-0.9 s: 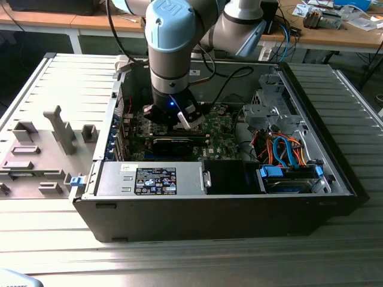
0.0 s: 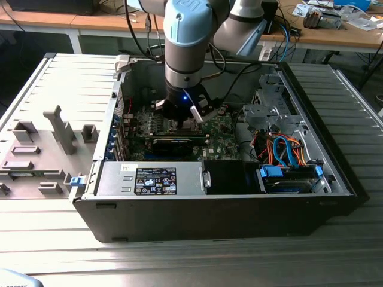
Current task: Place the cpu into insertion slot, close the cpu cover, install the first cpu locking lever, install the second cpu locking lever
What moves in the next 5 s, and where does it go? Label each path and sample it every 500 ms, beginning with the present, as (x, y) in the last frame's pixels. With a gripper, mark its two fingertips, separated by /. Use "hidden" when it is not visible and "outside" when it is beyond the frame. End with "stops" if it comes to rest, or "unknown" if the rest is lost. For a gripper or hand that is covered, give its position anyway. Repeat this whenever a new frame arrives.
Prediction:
gripper: (181, 126)/(181, 126) (185, 124)/(185, 125) (186, 124)/(185, 124) (186, 122)/(186, 122) (186, 119)/(186, 119) (186, 118)/(186, 118) stops

